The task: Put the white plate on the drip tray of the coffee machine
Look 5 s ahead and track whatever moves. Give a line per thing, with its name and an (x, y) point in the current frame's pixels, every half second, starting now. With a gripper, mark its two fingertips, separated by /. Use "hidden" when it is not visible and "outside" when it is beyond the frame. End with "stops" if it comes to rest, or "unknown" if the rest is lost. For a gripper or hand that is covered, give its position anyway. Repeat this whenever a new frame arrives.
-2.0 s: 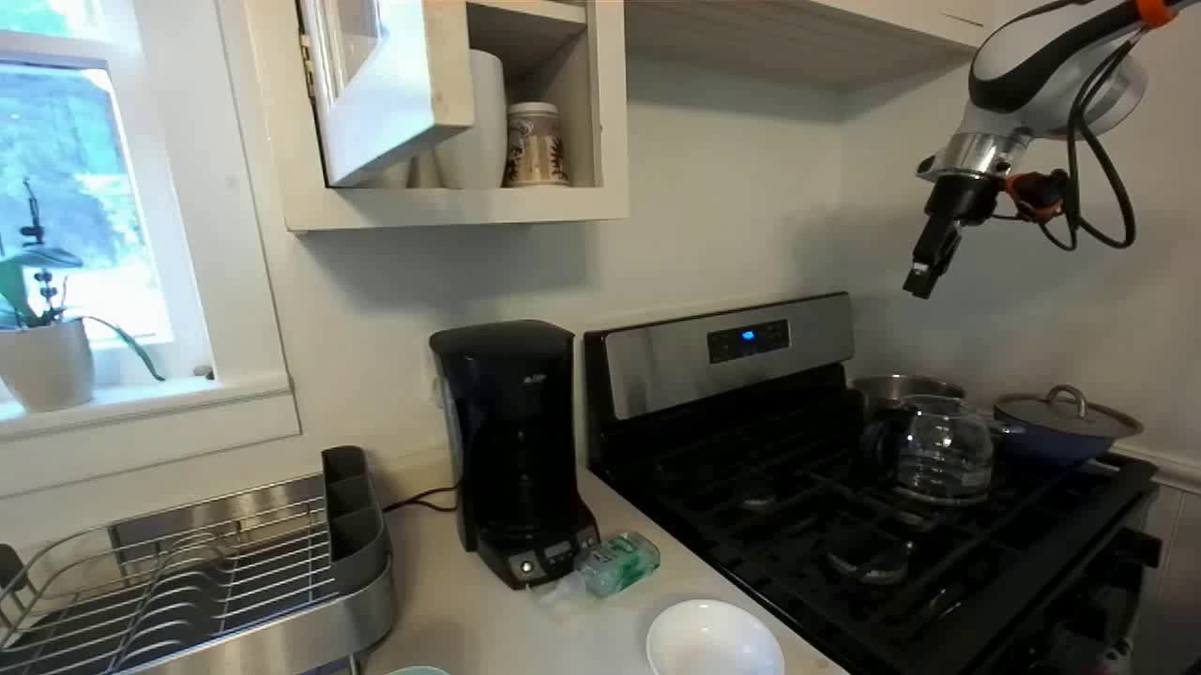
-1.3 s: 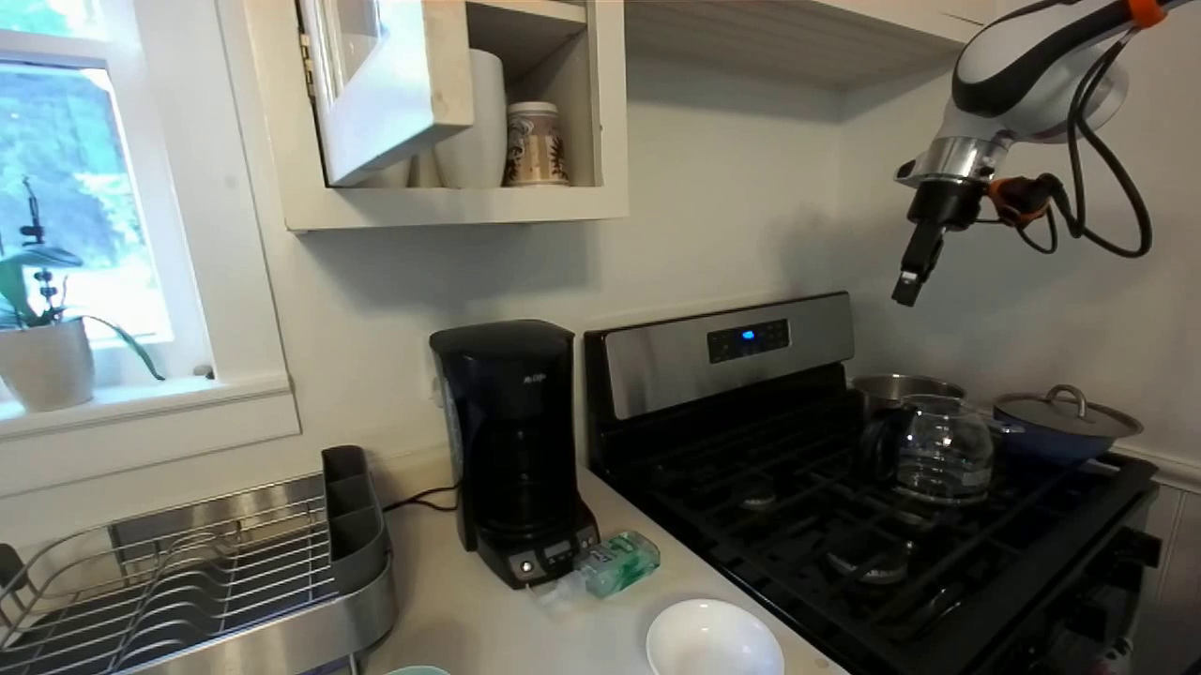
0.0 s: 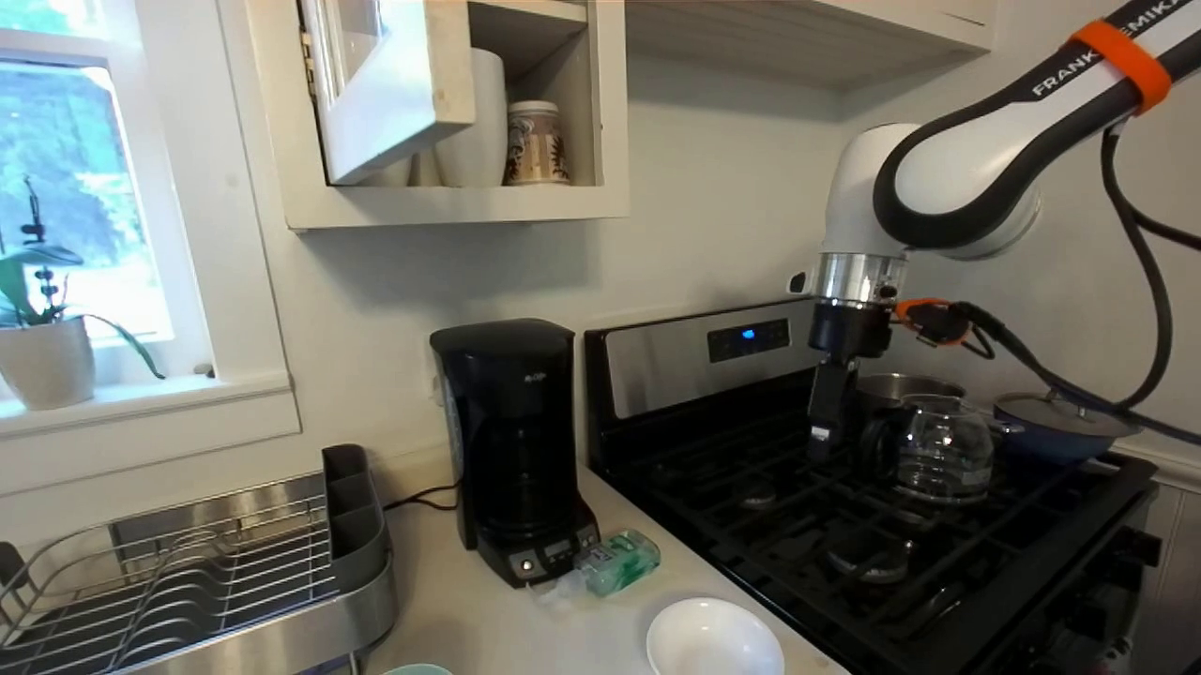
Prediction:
white shallow plate: (715, 647) (715, 647) (715, 647) (715, 647) (715, 647) (715, 647) (711, 647) (688, 616) (678, 526) (667, 506) (660, 498)
gripper: (829, 444)/(816, 461) (794, 487)/(779, 510) (792, 488)/(778, 511) (773, 542)/(762, 571) (737, 584)/(724, 617) (714, 610)/(702, 633) (708, 629)/(705, 635) (692, 611)/(691, 612) (691, 525)/(690, 523) (695, 508)/(692, 506) (698, 505)/(695, 503)

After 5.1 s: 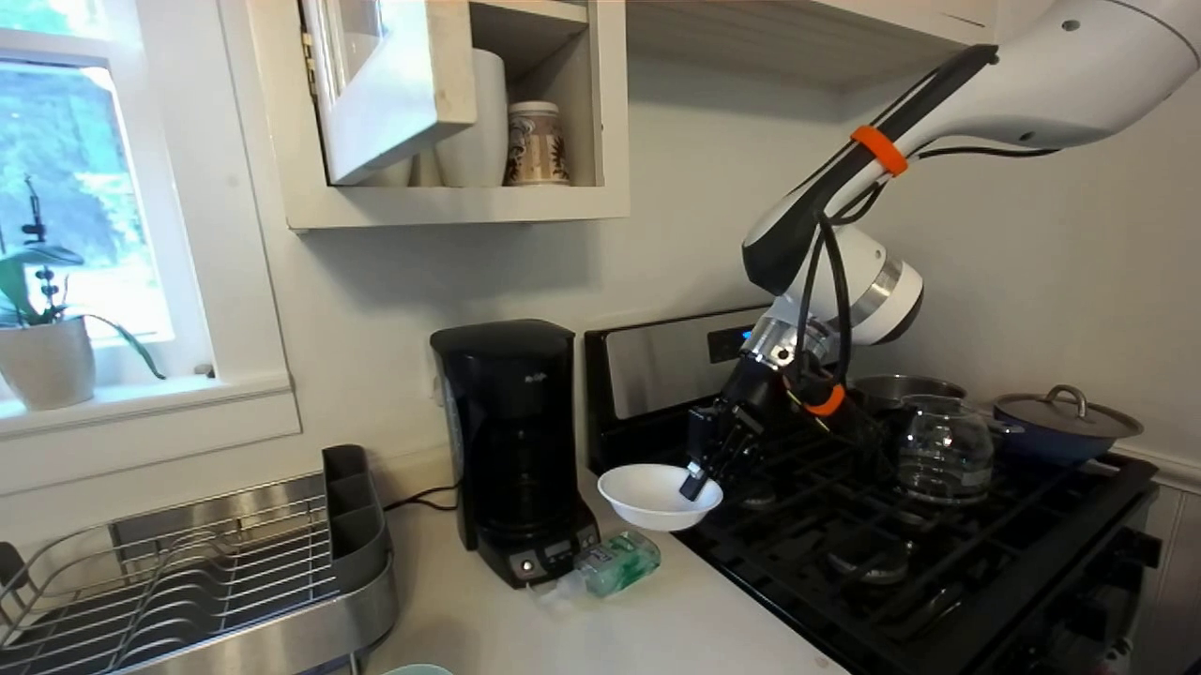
white shallow plate: (659, 497) (602, 479) (574, 479) (548, 481) (524, 483) stops
gripper: (693, 502)/(690, 500) (640, 483)/(636, 482) (601, 482)/(597, 479) (578, 498)/(574, 496) (562, 490)/(558, 488) (555, 497)/(547, 493) (566, 492)/(532, 473) (587, 499)/(538, 472) (621, 488)/(573, 463) (694, 458)/(642, 441) (789, 391)/(737, 388)

